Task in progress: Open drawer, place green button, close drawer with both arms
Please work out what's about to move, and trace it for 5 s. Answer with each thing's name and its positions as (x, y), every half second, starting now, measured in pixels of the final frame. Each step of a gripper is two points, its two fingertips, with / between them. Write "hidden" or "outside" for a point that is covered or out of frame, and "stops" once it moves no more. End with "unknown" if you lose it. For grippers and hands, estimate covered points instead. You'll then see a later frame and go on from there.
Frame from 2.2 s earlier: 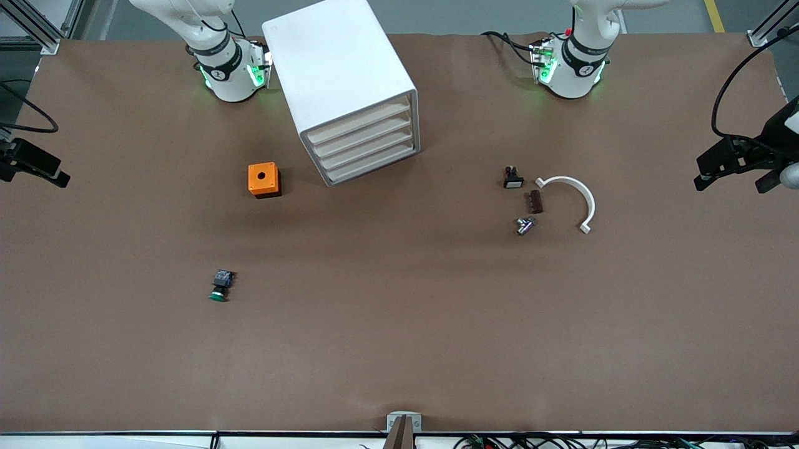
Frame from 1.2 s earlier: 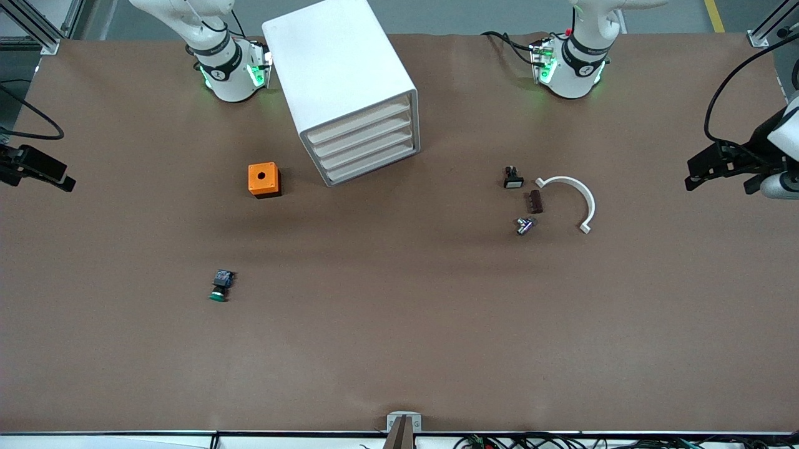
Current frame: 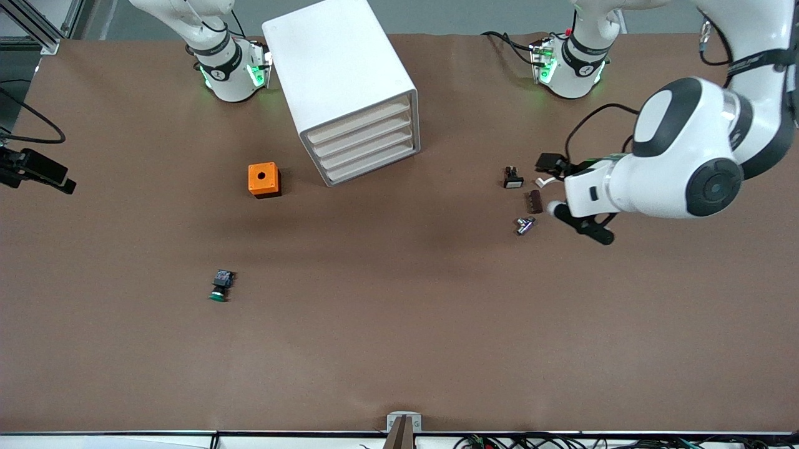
robot's left gripper: (541, 168)/(575, 188) (466, 180)/(493, 200) (423, 176)/(442, 197) (399, 165)/(412, 186) (388, 154)/(397, 176) (371, 141)/(377, 161) (366, 140)/(370, 159) (362, 142)/(365, 155) (360, 142)/(362, 149) (361, 148)/(362, 151) (365, 160)/(366, 162)
robot's right gripper: (21, 183)/(72, 189) (82, 230)/(125, 234) (135, 261)/(174, 264) (175, 276)/(210, 280) (190, 273)/(222, 282) (200, 275)/(230, 285) (204, 272)/(233, 283) (206, 272)/(234, 282) (215, 275)/(228, 280) stops

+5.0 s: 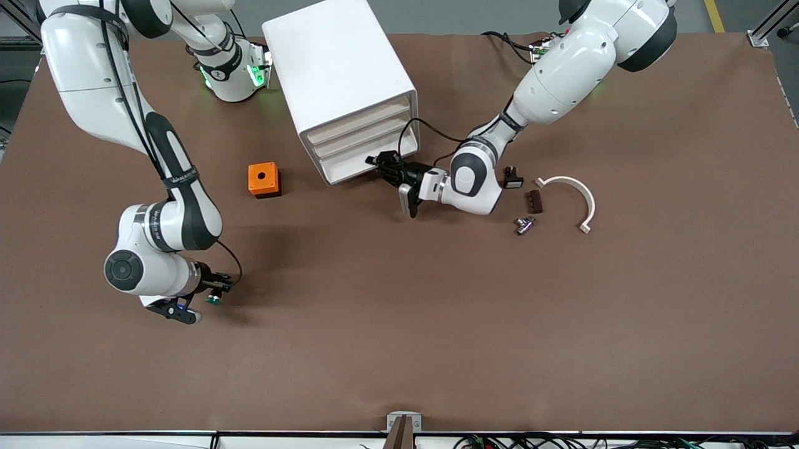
green push button: (218, 288) (230, 271) (273, 243) (325, 209) (357, 194) (372, 188) stops
white drawer: (351, 128) (361, 147) (368, 164) (372, 171) stops
robot's left gripper: (365, 160)/(366, 162) (372, 181)/(373, 183) (380, 198)/(381, 200) (383, 206)/(384, 210) (389, 212)/(401, 224) (422, 233)/(444, 245) (444, 244)/(471, 251) (453, 253)/(485, 251) (447, 258)/(479, 250) (427, 253)/(458, 243) (417, 247)/(447, 236)
robot's right gripper: (214, 278)/(227, 282) (227, 258)/(241, 264) (274, 228)/(287, 237) (334, 191)/(345, 203) (364, 180)/(372, 193) (381, 178)/(387, 191) (381, 174)/(387, 187) (382, 174)/(388, 187) (382, 174)/(388, 187) (379, 168)/(390, 193) (351, 145)/(366, 179)

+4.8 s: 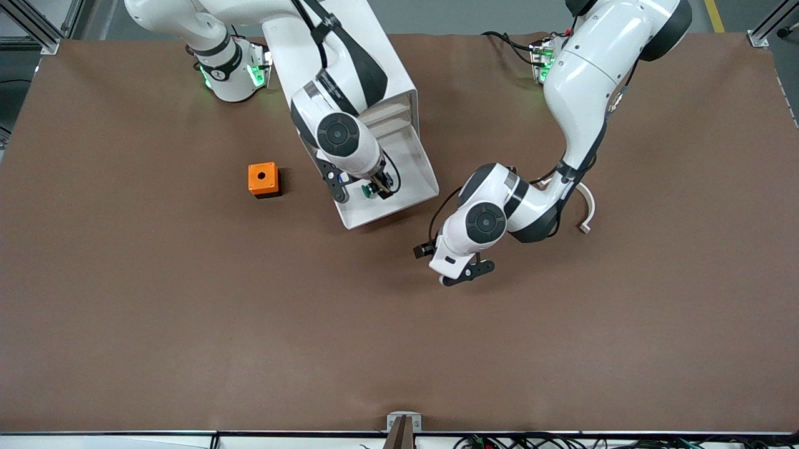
green push button: (377, 186) (377, 186) (377, 186) (371, 176) (362, 153) hidden hidden hidden hidden hidden hidden
white drawer: (372, 171) (372, 171) (372, 171) (367, 161) (357, 139) (350, 126) stops
robot's left gripper: (422, 251)/(453, 241) (410, 242)/(441, 232) (390, 226)/(421, 216) (377, 210)/(408, 201) (363, 190)/(393, 182) (350, 172)/(381, 166) (348, 167)/(378, 161) (361, 189)/(393, 183) (433, 233)/(470, 231) (500, 249)/(541, 251) (601, 239)/(650, 242)
robot's right gripper: (370, 156)/(385, 187) (300, 130)/(318, 169) (169, 130)/(202, 160) (73, 151)/(115, 167) (32, 159)/(78, 170) (24, 167)/(72, 176) stops

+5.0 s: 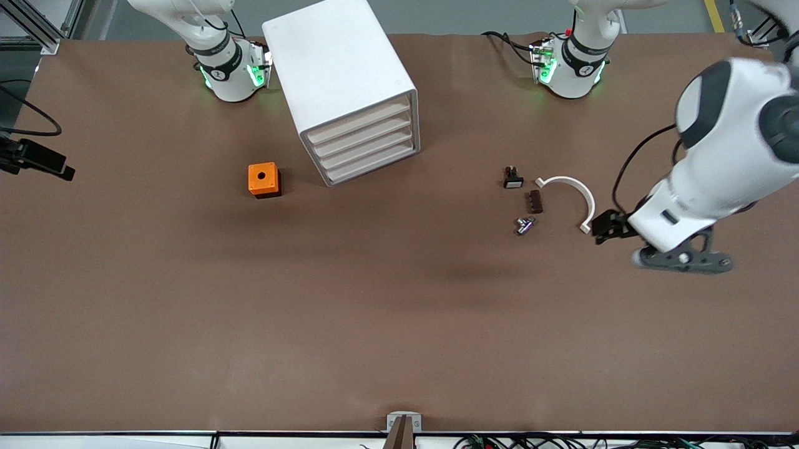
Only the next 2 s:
robot's left gripper: (600, 239)/(648, 243) (657, 200)/(709, 199) (667, 184)/(721, 182) (678, 165)/(734, 162) (677, 164)/(732, 164)

